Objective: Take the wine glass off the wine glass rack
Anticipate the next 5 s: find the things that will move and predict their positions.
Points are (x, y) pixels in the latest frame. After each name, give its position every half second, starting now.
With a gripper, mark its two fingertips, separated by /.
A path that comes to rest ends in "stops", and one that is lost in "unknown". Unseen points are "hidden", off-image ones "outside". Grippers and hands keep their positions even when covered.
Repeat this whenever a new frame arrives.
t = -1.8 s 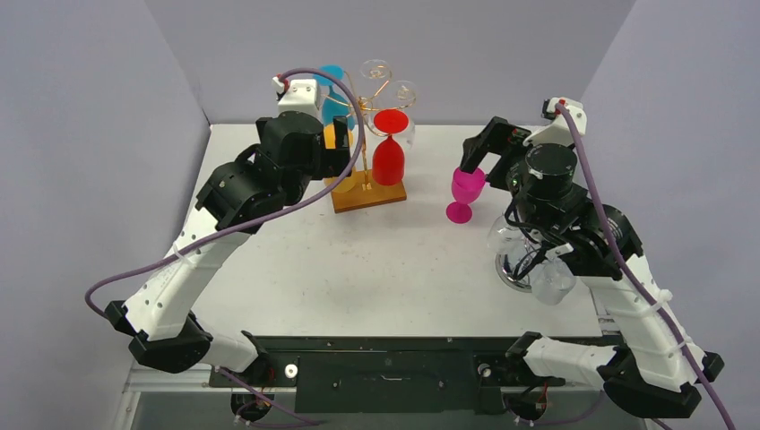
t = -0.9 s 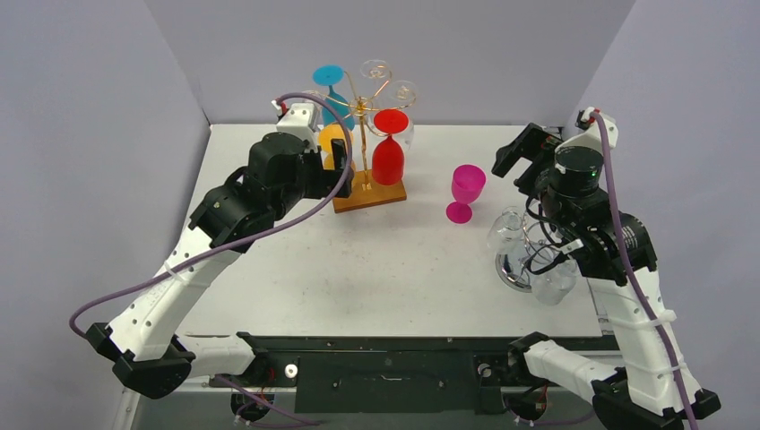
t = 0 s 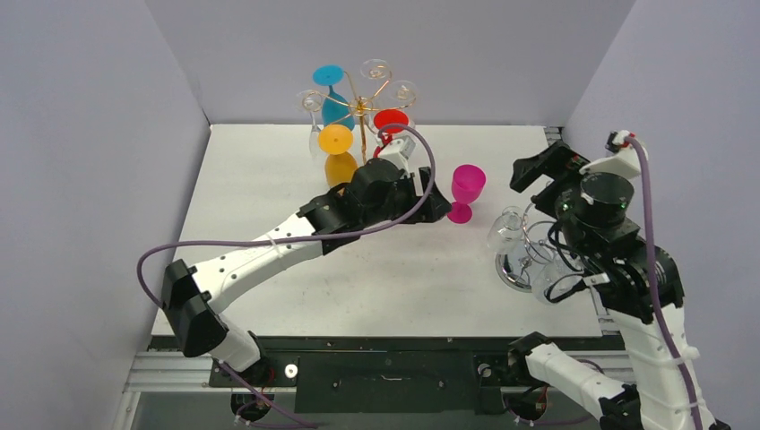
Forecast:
robot's left gripper: (427, 207)/(450, 207) (479, 219)/(495, 218) (504, 218)/(513, 217) (514, 220)/(516, 220) (513, 219)/(515, 219) (508, 219)/(510, 219) (507, 219)/(508, 219) stops
robot's right gripper: (518, 161)/(551, 181) (539, 166)/(570, 188) (542, 172)/(574, 193) (545, 174)/(577, 195) (544, 174)/(576, 195) (541, 176)/(573, 197) (538, 179)/(574, 200) (541, 185)/(577, 205) (528, 192)/(563, 210) (548, 195)/(573, 209) (562, 201)/(573, 207)

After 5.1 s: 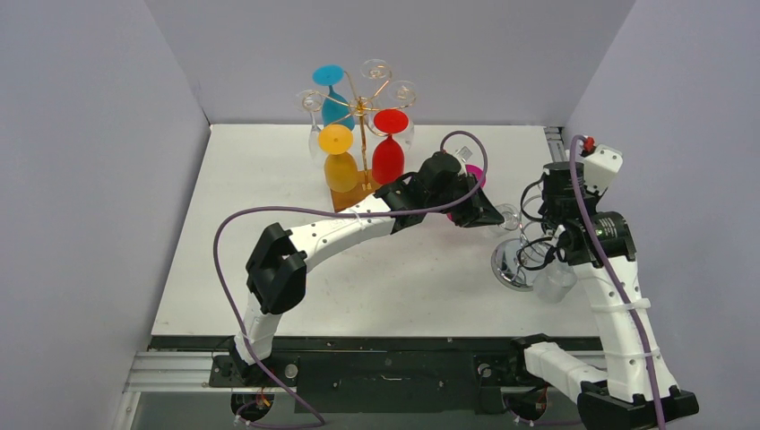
clear wine glass: (502, 226) (502, 225) (501, 224) (503, 223) (503, 222) (500, 222) (496, 223) (490, 222) (479, 219) (470, 218) (466, 217)
robot's left gripper: (502, 219)/(503, 218) (503, 217)/(503, 217) (503, 214)/(504, 213) (504, 212)/(504, 211) (508, 199)/(508, 199) (503, 204)/(503, 204) (500, 206)/(500, 206) (494, 212)/(494, 212) (481, 203)/(481, 203) (469, 204)/(469, 204) (465, 204)/(465, 204)
robot's right gripper: (561, 204)/(569, 208) (560, 208)/(563, 209) (558, 208)/(560, 209) (556, 208)/(558, 209) (556, 209)/(558, 210) (555, 209)/(557, 210) (554, 209)/(556, 210) (554, 209)/(556, 210) (553, 209)/(556, 211) (549, 201)/(567, 210) (546, 197)/(578, 214)

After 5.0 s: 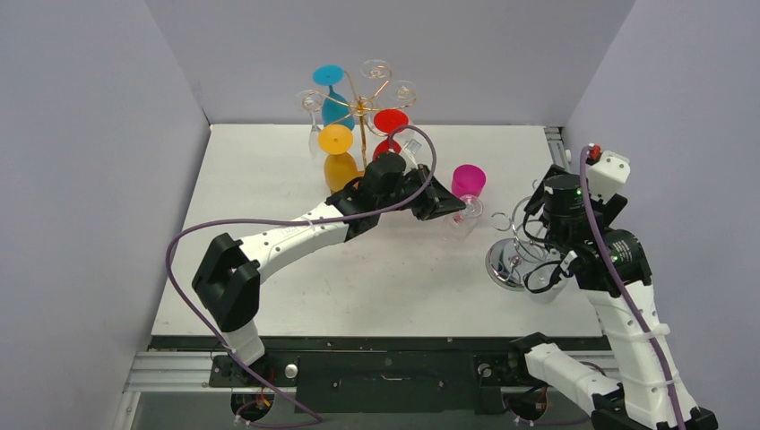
clear wine glass: (466, 217) (463, 219) (456, 223) (439, 226) (421, 230) (409, 229) (408, 221) (407, 217) (403, 210) (403, 195) (402, 184)
robot's left gripper: (465, 204)/(465, 204) (464, 205)/(464, 204) (457, 211)/(457, 211) (435, 227)/(435, 227) (412, 225)/(412, 225) (402, 220)/(402, 220) (401, 213)/(401, 213) (398, 209)/(398, 209) (377, 210)/(382, 200) (371, 209)/(376, 202) (378, 203)/(377, 200)
robot's right gripper: (546, 197)/(579, 214) (554, 203)/(591, 224) (565, 222)/(603, 247) (532, 240)/(565, 261) (506, 235)/(536, 253) (437, 213)/(459, 223) (411, 210)/(418, 215) (408, 208)/(408, 209) (408, 200)/(408, 200) (413, 184)/(413, 185) (419, 171)/(419, 171)

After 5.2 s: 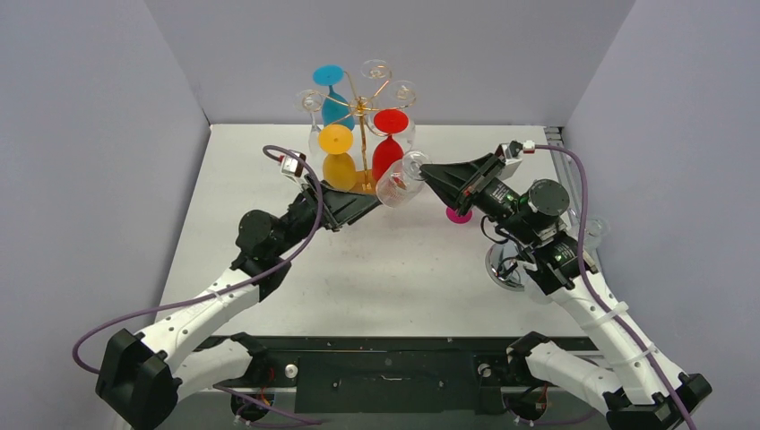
clear wine glass: (401, 181) (395, 177) (388, 176) (355, 191) (288, 215) (268, 224) (265, 221) stops
robot's left gripper: (381, 199)/(377, 197) (385, 190)/(376, 191) (381, 187)/(381, 187) (354, 196)/(354, 196) (300, 224)/(301, 223) (283, 221)/(284, 221) (274, 217)/(275, 217) (267, 208)/(275, 204) (255, 201)/(272, 192) (276, 195)/(298, 186) (357, 212)/(380, 212)
robot's right gripper: (421, 168)/(421, 168) (420, 165)/(420, 165) (425, 161)/(425, 162) (438, 162)/(447, 182) (450, 164)/(475, 180) (458, 170)/(487, 183) (463, 177)/(493, 188) (461, 179)/(492, 189) (465, 177)/(498, 187) (514, 164)/(549, 183) (549, 197)/(583, 223)

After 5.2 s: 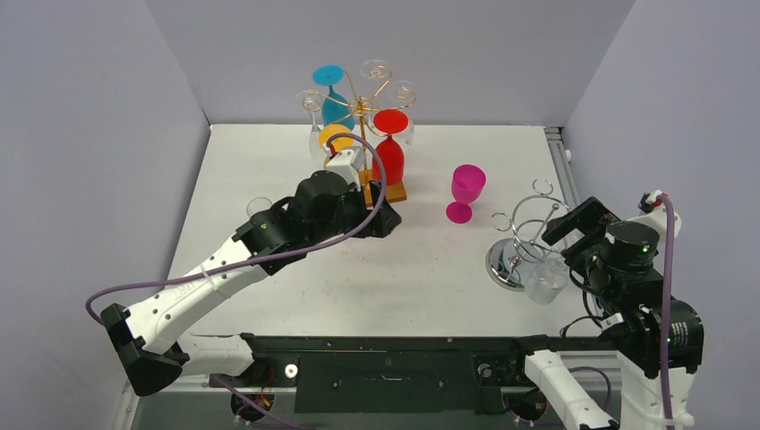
clear wine glass: (546, 278) (546, 278) (546, 278) (547, 279) (548, 281) (550, 283) (551, 284) (552, 286) (550, 288) (537, 286) (519, 276)
robot's left gripper: (375, 216)/(399, 218) (389, 218)/(412, 222) (389, 215)/(410, 218) (390, 213)/(411, 216) (397, 217)/(417, 219) (404, 216)/(423, 218) (406, 215)/(425, 217) (406, 216)/(425, 217) (408, 219)/(426, 219) stops
robot's right gripper: (552, 221)/(583, 248) (565, 260)/(585, 285) (560, 259)/(571, 275) (564, 260)/(566, 263) (564, 261)/(565, 263) (567, 269)/(567, 270) (566, 268)/(566, 269) (564, 267)/(564, 268) (561, 269)/(561, 270) (548, 266)/(548, 266) (528, 254)/(528, 254)

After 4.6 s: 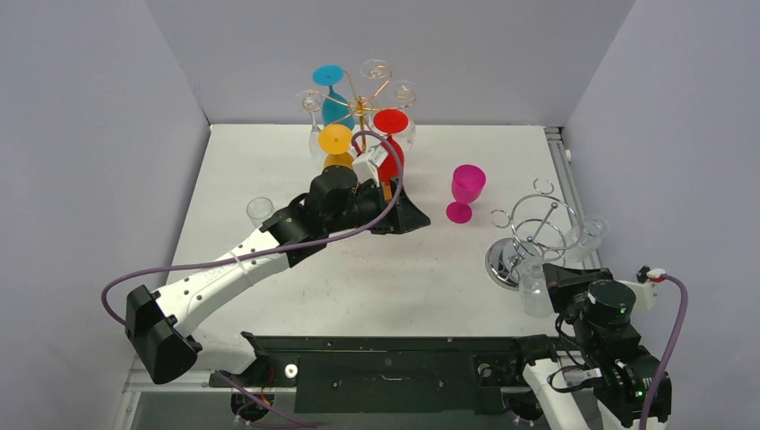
clear wine glass: (536, 285) (517, 275) (501, 246) (463, 190) (446, 154) (433, 150) (421, 143) (413, 153) (378, 190) (325, 247) (268, 263)
robot's left gripper: (411, 220)/(429, 220) (412, 222)/(430, 221) (409, 216)/(426, 214) (420, 198)/(431, 191) (417, 181)/(421, 172) (421, 170)/(420, 161) (417, 154)/(409, 151) (409, 154)/(408, 154) (391, 185)/(392, 185) (341, 248)/(342, 247) (283, 263)/(285, 262)
robot's right gripper: (545, 264)/(545, 264) (525, 252)/(525, 252) (512, 223)/(512, 223) (480, 165)/(480, 165) (470, 130)/(470, 130) (456, 125)/(456, 125) (450, 120)/(450, 120) (448, 131)/(447, 131) (447, 138)/(444, 163) (459, 142)/(474, 163) (454, 157)/(476, 174)

